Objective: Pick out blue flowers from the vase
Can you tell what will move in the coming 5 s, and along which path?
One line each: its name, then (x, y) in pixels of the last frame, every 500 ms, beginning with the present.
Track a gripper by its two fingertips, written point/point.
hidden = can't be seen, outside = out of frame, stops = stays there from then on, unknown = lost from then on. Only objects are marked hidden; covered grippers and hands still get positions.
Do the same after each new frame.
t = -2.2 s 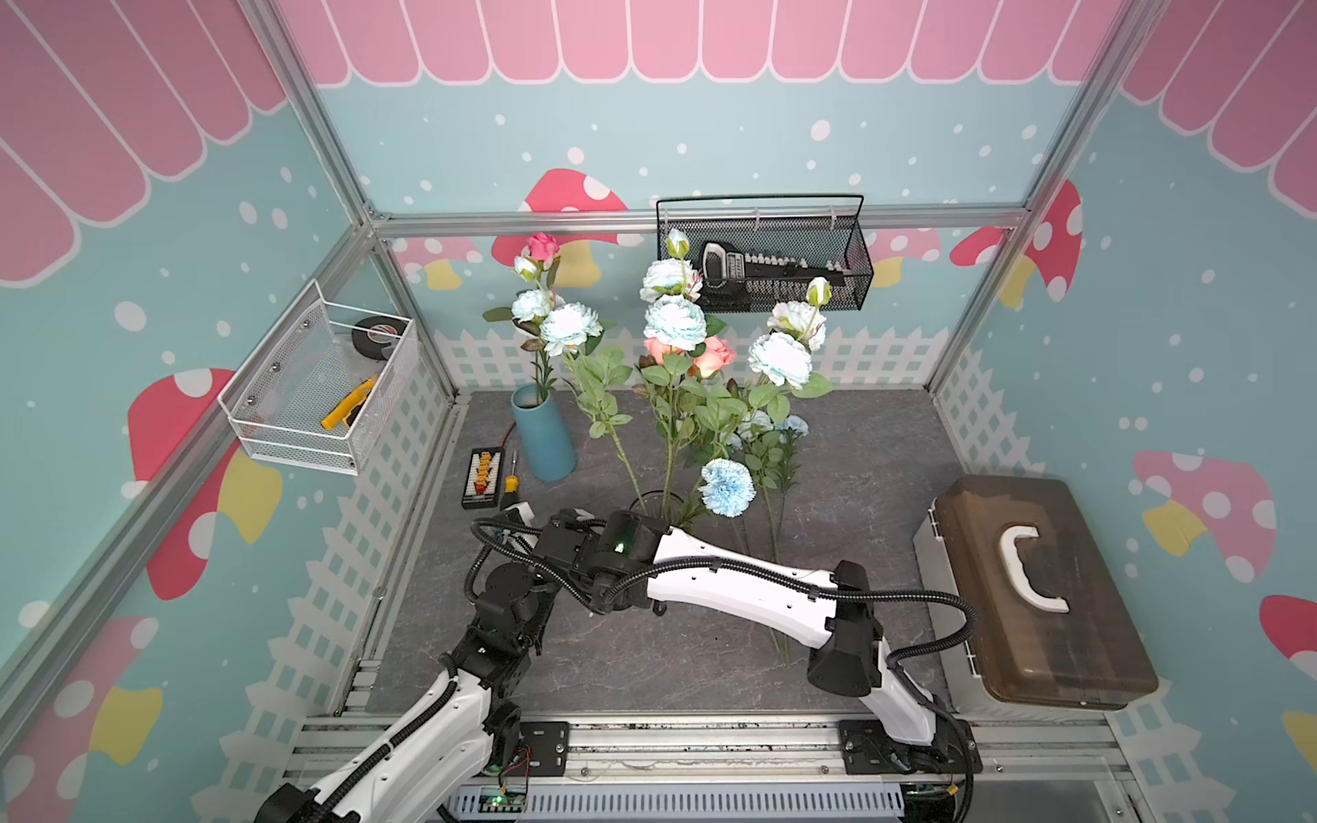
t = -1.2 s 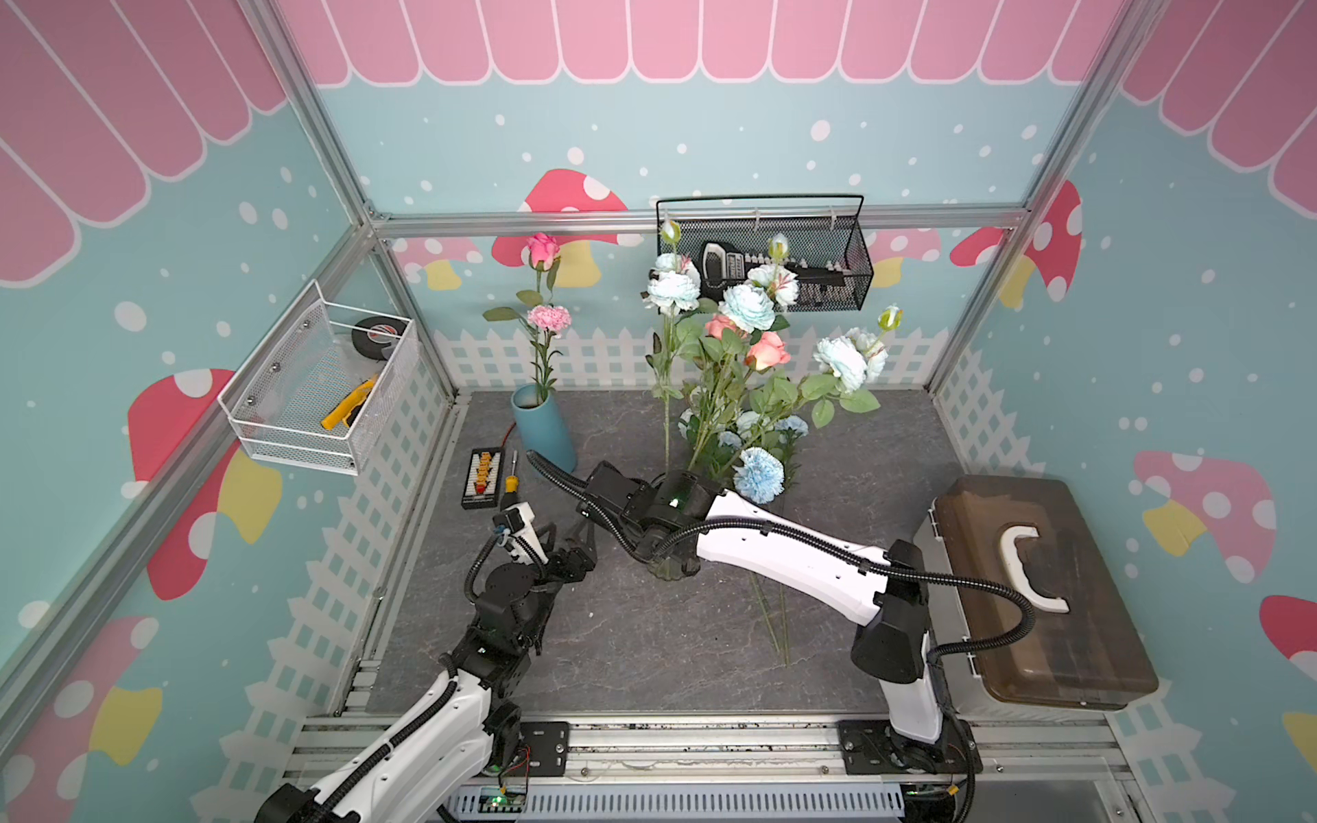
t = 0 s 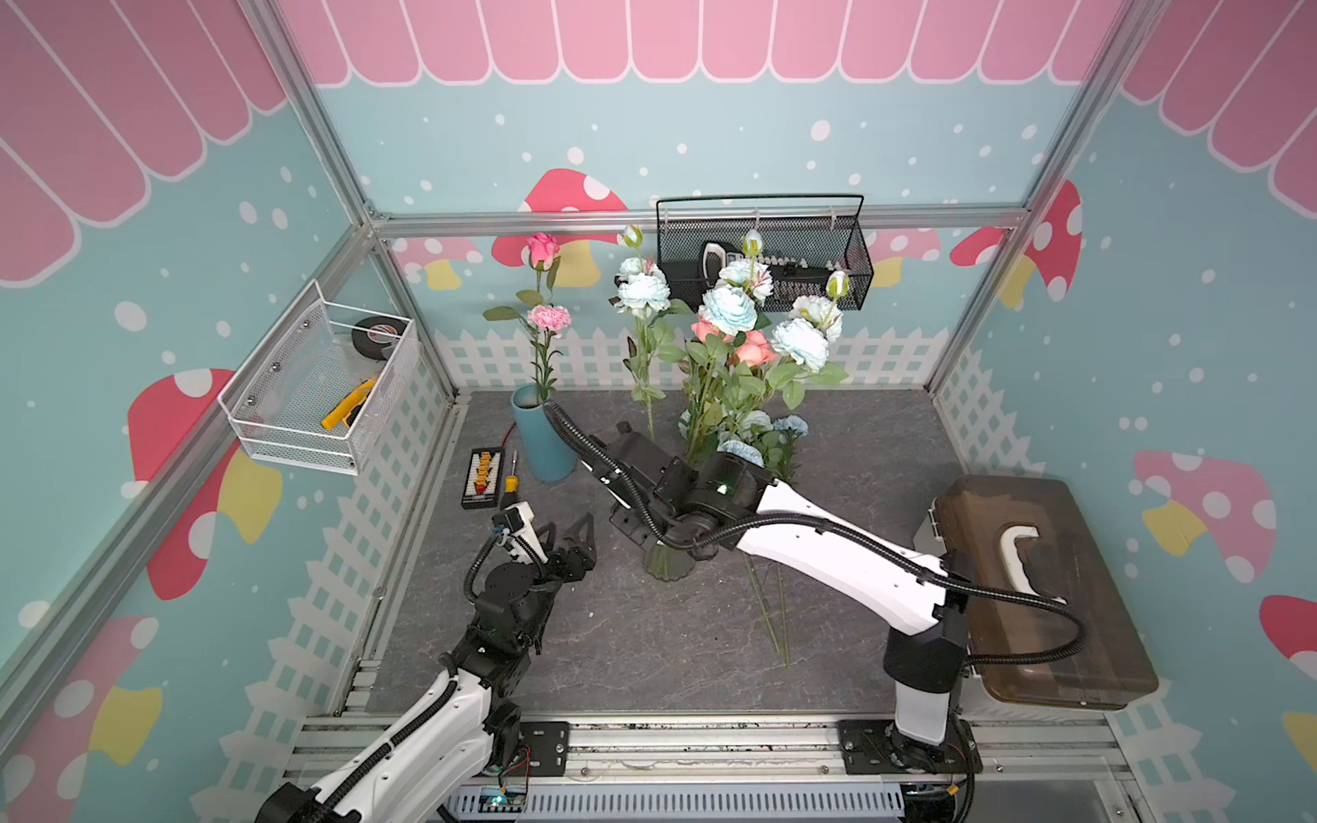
blue carnation: (720, 492) (720, 494) (719, 495) (718, 496) (702, 499) (671, 505) (675, 503) (672, 498) (663, 477) (658, 455) (663, 444)
robot's left gripper: (555, 523)/(590, 516) (557, 523)/(592, 517) (589, 519)/(626, 529) (647, 507)/(686, 531) (646, 498)/(688, 521) (620, 493)/(663, 512) (628, 495)/(670, 515) (654, 483)/(685, 498) (655, 452)/(675, 461) (650, 432)/(669, 441) (649, 431)/(667, 439)
robot's right gripper: (627, 507)/(642, 487) (660, 534)/(676, 513) (736, 558)/(750, 545) (750, 536)/(762, 529) (723, 525)/(734, 518) (677, 478)/(687, 471) (652, 474)/(662, 467) (658, 472)/(668, 465) (690, 481)/(701, 472) (670, 507)/(680, 495) (643, 501)/(652, 489)

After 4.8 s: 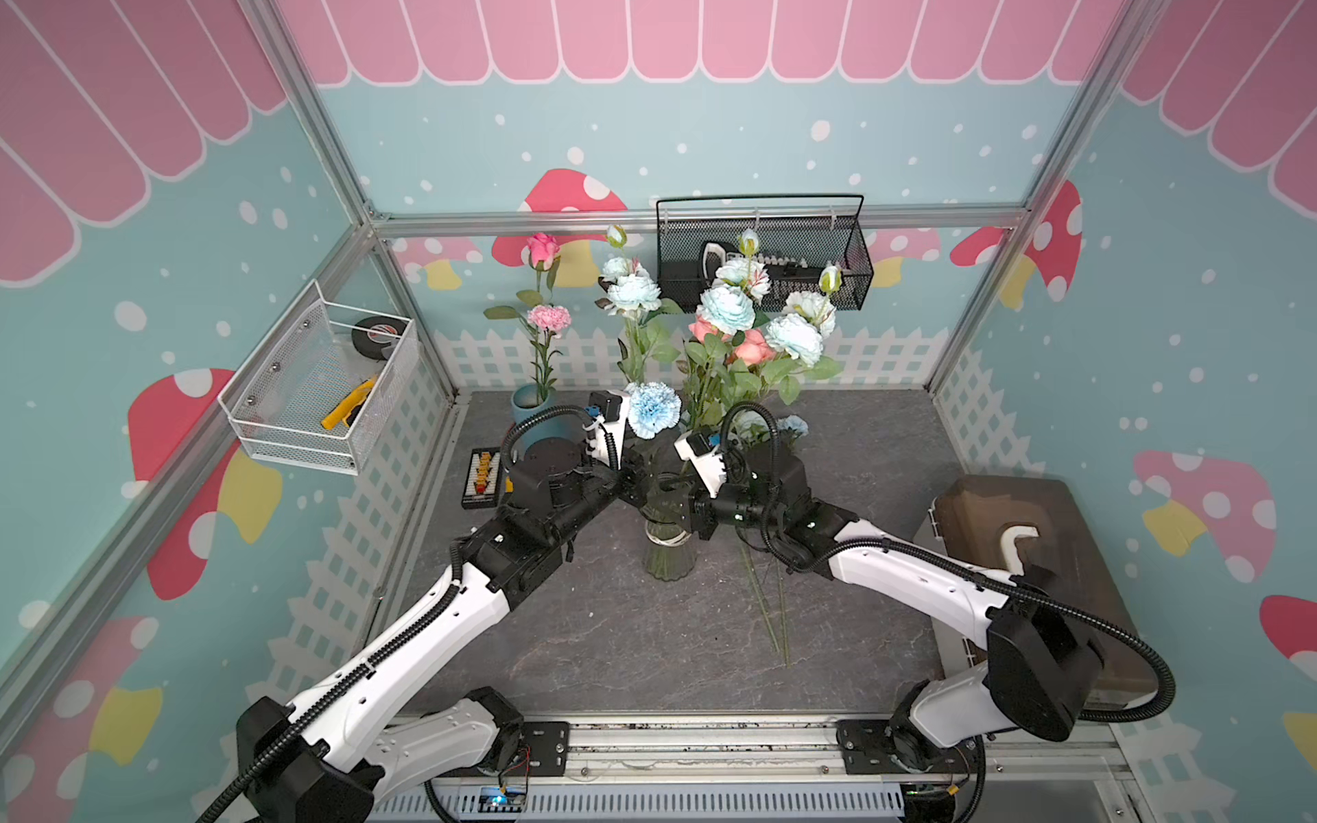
blue carnation: (656, 453) (675, 426) (685, 416) (715, 389) (773, 404) (828, 426) (871, 448) (877, 466) (850, 473) (826, 475) (811, 480)
robot's left gripper: (650, 432)/(668, 440) (634, 426)/(669, 440) (613, 457)/(664, 482) (608, 505)/(658, 533) (578, 520)/(632, 538) stops
robot's right gripper: (649, 500)/(659, 489) (648, 488)/(649, 487) (655, 475)/(655, 474) (677, 437)/(677, 436) (716, 453)/(717, 452) (778, 494)/(779, 493) (835, 492)/(836, 491) (842, 515)/(842, 515) (823, 504)/(823, 504) (813, 485)/(814, 485) (811, 491)/(811, 491)

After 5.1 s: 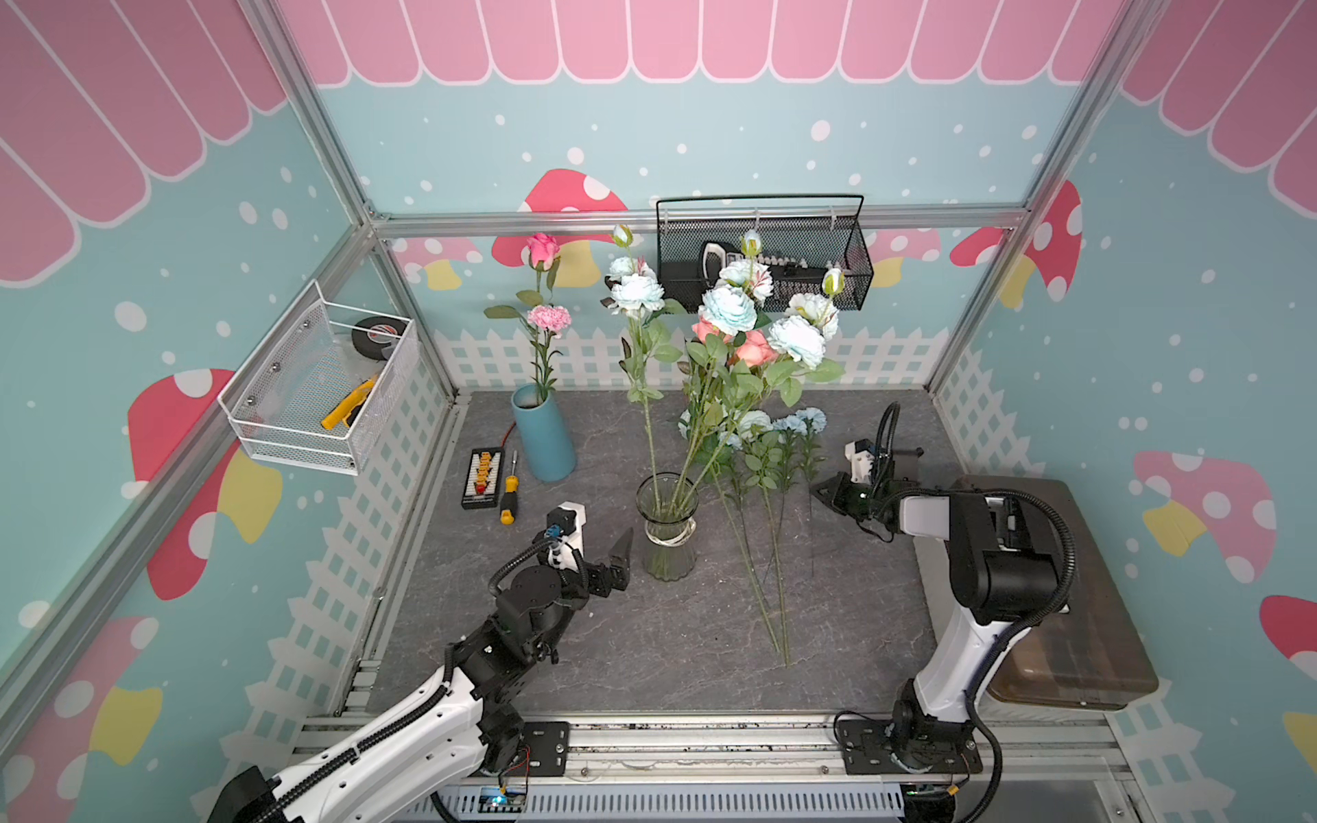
pale blue rose stem: (642, 379) (642, 379) (642, 379) (642, 379) (642, 379) (642, 379) (642, 379) (619, 381) (613, 381) (597, 368) (626, 346)
pale blue rose stem: (766, 393) (766, 393) (766, 393) (766, 393) (766, 393) (766, 393) (766, 393) (766, 393) (757, 387) (741, 387) (720, 385)
pale blue rose stem: (714, 381) (714, 381) (714, 381) (714, 381) (714, 381) (714, 381) (714, 381) (714, 381) (706, 379) (689, 381) (675, 383)
coral pink rose stem: (712, 424) (712, 424) (712, 424) (712, 424) (712, 424) (712, 424) (712, 424) (712, 424) (706, 420) (691, 422) (677, 424)
robot's left gripper: (578, 518)/(631, 531) (578, 518)/(631, 531) (574, 517)/(627, 528) (570, 516)/(623, 524) (560, 518)/(612, 523) stops
robot's right gripper: (812, 489)/(812, 489) (806, 494)/(809, 496) (792, 486)/(799, 484) (750, 502)/(758, 495) (639, 489)/(654, 475) (630, 455)/(646, 446) (644, 436)/(659, 430) (639, 442)/(640, 442) (633, 448)/(634, 447) (625, 451)/(626, 450) (643, 449)/(644, 448)

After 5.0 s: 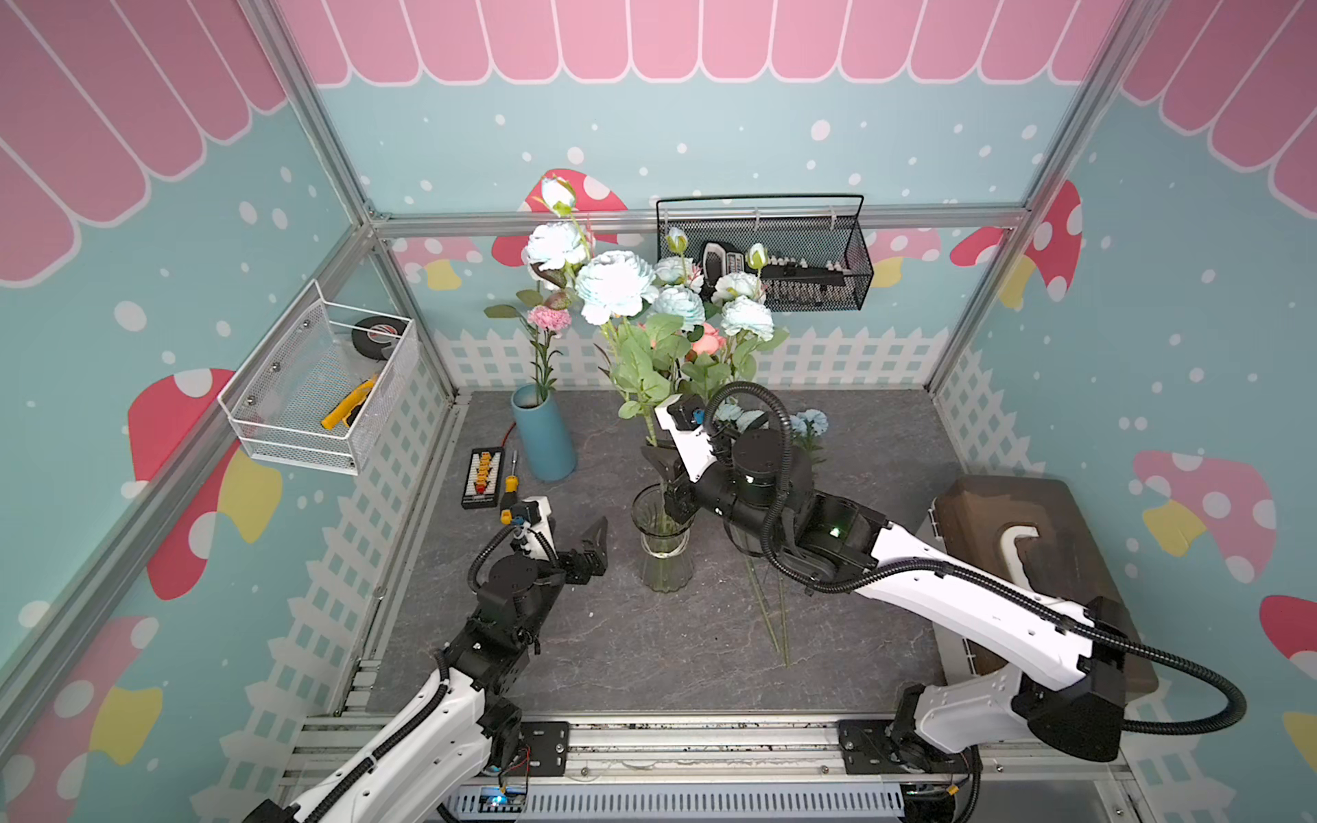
pale blue rose stem: (626, 346) (675, 278) (809, 257) (845, 307) (926, 338) (936, 377) (899, 426) (870, 463) (854, 478) (842, 484) (833, 485)
robot's right gripper: (643, 449)/(644, 448) (673, 405)/(674, 404) (748, 406)/(749, 405) (791, 420)/(792, 419) (871, 418)/(872, 418) (898, 437)/(898, 438) (882, 461)/(883, 462) (864, 482)/(865, 482) (849, 491)/(850, 491) (834, 491)/(836, 492) (828, 491)/(830, 492)

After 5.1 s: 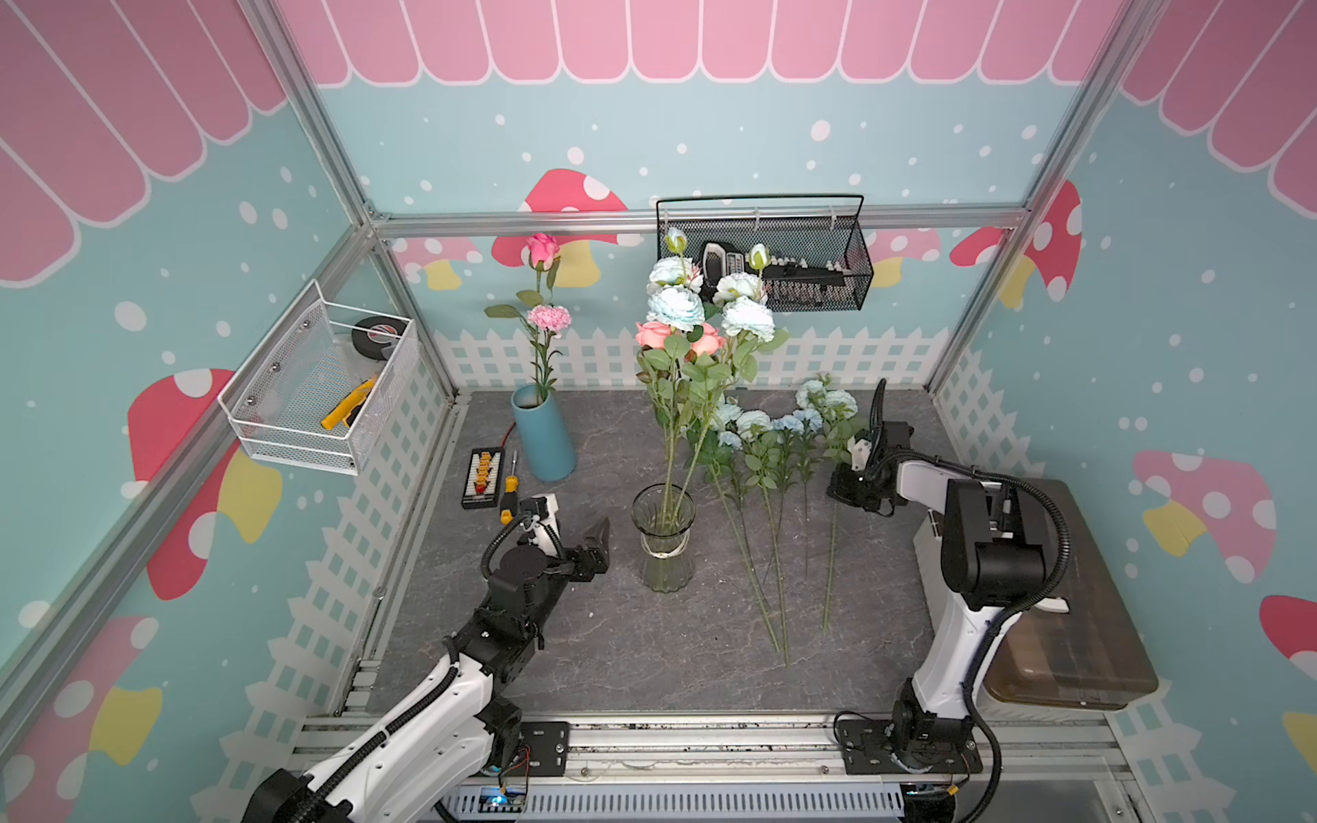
pale blue rose stem: (720, 385) (720, 385) (720, 385) (720, 385) (720, 385) (720, 385) (715, 384) (709, 379) (717, 363) (712, 341) (726, 289)
robot's right gripper: (828, 491)/(829, 492) (828, 483)/(840, 487) (818, 448)/(832, 448) (732, 433)/(744, 426) (697, 448)/(705, 440) (689, 452)/(695, 445) (685, 449)/(687, 447) (685, 448)/(685, 448) (689, 443)/(689, 442) (678, 436)/(679, 435) (687, 388)/(688, 388)

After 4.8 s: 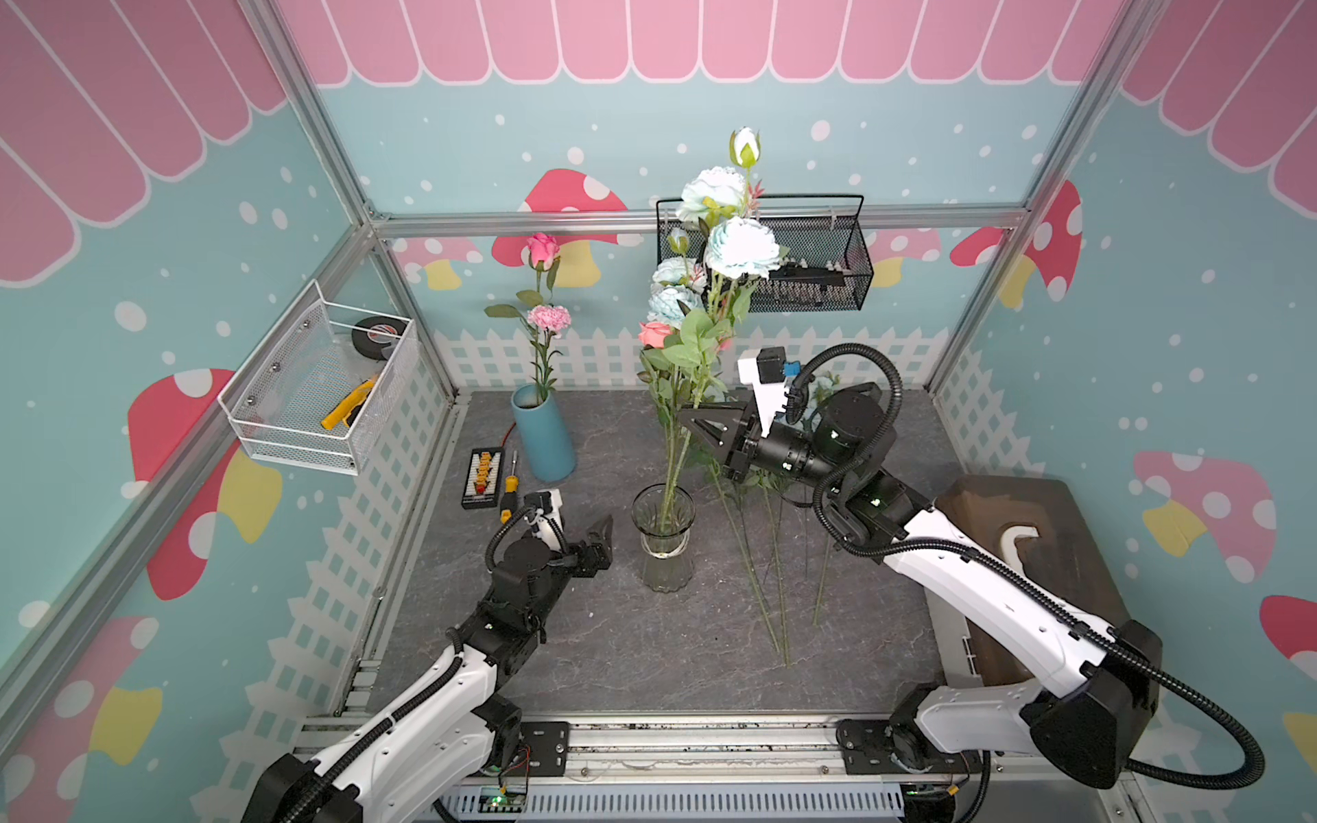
pale blue rose stem: (712, 321) (748, 242) (808, 229) (846, 302) (873, 397) (884, 435) (881, 464) (870, 465) (867, 472) (858, 486) (860, 486)
robot's right gripper: (679, 413)/(680, 412) (703, 359)/(704, 359) (733, 359)/(734, 358) (829, 408)/(830, 408) (864, 454)/(865, 454) (875, 473)/(876, 473) (871, 471)/(871, 472) (868, 464)/(869, 464) (866, 477)/(867, 477) (860, 491)/(860, 491) (856, 490)/(861, 491)

